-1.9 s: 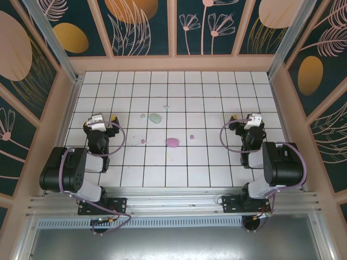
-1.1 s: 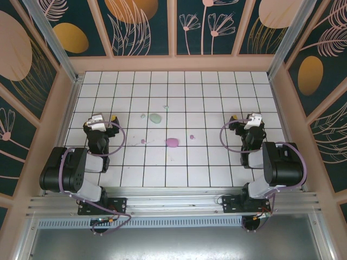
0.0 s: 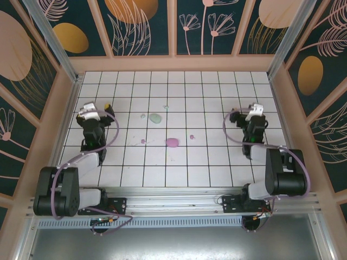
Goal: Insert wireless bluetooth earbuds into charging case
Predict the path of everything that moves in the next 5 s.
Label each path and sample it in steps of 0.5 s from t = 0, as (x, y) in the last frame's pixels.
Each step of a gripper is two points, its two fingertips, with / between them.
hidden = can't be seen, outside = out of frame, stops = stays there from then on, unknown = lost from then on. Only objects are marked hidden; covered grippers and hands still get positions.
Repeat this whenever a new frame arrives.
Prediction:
robot's left gripper: (86, 111)/(105, 104) (99, 118)/(115, 112) (130, 137)/(142, 134) (136, 135)/(148, 133) (135, 135)/(148, 134) (140, 128)/(150, 136) (150, 127)/(157, 140) (158, 130)/(162, 145) (162, 131)/(164, 143) (165, 133)/(167, 144) (167, 136)/(168, 142)
robot's right gripper: (237, 109)/(256, 111) (182, 115)/(194, 109) (170, 141)/(176, 131) (170, 149)/(175, 138) (170, 146)/(173, 140) (170, 140)/(173, 133) (168, 139)/(170, 131) (167, 142)/(168, 133) stops

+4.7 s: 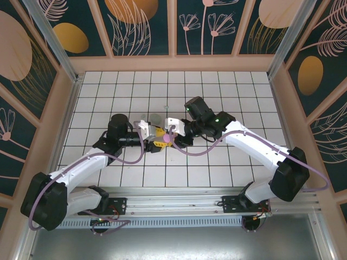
pink charging case: (170, 138) (171, 136) (172, 135) (172, 135) (172, 134) (171, 133) (170, 132) stops
robot's left gripper: (167, 135)/(168, 144) (167, 136)/(168, 141) (167, 133)/(168, 138) (168, 135)/(168, 139) (169, 133)/(169, 138) (168, 130)/(169, 140) (168, 128)/(169, 140) (168, 126)/(169, 138) stops
robot's right gripper: (168, 143)/(168, 134) (169, 142)/(169, 133) (179, 135)/(182, 121) (176, 143)/(176, 128) (172, 141)/(172, 131) (171, 140)/(171, 133) (170, 139)/(170, 132) (170, 136)/(170, 129) (169, 135)/(170, 128) (169, 135)/(169, 129) (169, 139)/(171, 123)

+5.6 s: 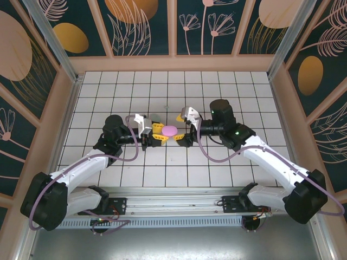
robot's right gripper: (173, 136)/(176, 119) (170, 133)/(173, 117) (173, 122)/(178, 108) (175, 122)/(180, 108) (185, 113)/(194, 105) (194, 127)/(201, 125) (190, 133)/(194, 132) (189, 136)/(194, 134) (190, 137)/(194, 136) (191, 136)/(194, 135) (194, 122)/(196, 122)

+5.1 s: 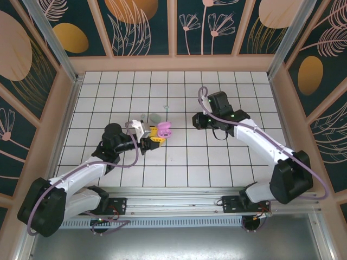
pink charging case: (164, 130) (165, 129) (166, 128) (166, 128) (166, 128) (166, 127) (165, 125) (164, 123) (164, 122) (163, 121) (164, 125)
robot's left gripper: (163, 132)/(165, 137) (164, 131)/(166, 136) (165, 131)/(167, 136) (166, 130)/(167, 136) (166, 130)/(167, 136) (165, 130)/(167, 135) (165, 129)/(167, 134) (164, 127)/(166, 132) stops
robot's right gripper: (193, 120)/(195, 120) (181, 123)/(182, 122) (170, 130)/(171, 129) (167, 128)/(168, 127) (168, 129)/(169, 127) (166, 128)/(168, 126) (166, 129)/(168, 125) (163, 128)/(167, 122) (163, 126)/(168, 120) (163, 124)/(168, 117) (167, 116)/(173, 110)

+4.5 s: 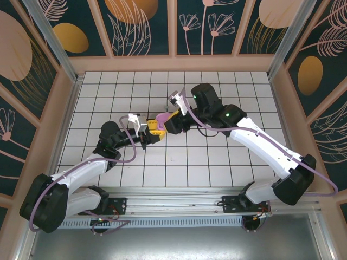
robot's right gripper: (163, 124)/(168, 117) (167, 116)/(173, 110) (187, 109)/(192, 108) (170, 130)/(176, 123) (167, 126)/(173, 118) (170, 125)/(176, 117) (165, 126)/(171, 117) (168, 133)/(174, 124) (166, 128)/(172, 120) (167, 127)/(173, 119) (169, 118)/(176, 111)

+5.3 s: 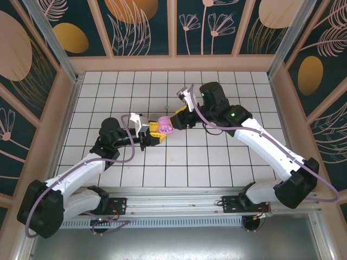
pink charging case: (165, 125) (166, 127) (166, 127) (162, 129) (159, 130) stops
pink earbud: (169, 128) (170, 129) (170, 129) (166, 131) (163, 133) stops
robot's left gripper: (165, 129)/(166, 134) (165, 129)/(166, 135) (165, 129)/(166, 135) (161, 131)/(162, 137) (158, 133)/(159, 139) stops
robot's right gripper: (169, 119)/(175, 112) (171, 120)/(178, 113) (196, 104)/(203, 102) (169, 125)/(174, 126) (145, 127)/(150, 126) (137, 134)/(141, 132) (140, 139)/(145, 137) (139, 141)/(143, 139) (140, 141)/(144, 139) (145, 140)/(147, 139) (166, 119)/(168, 119)

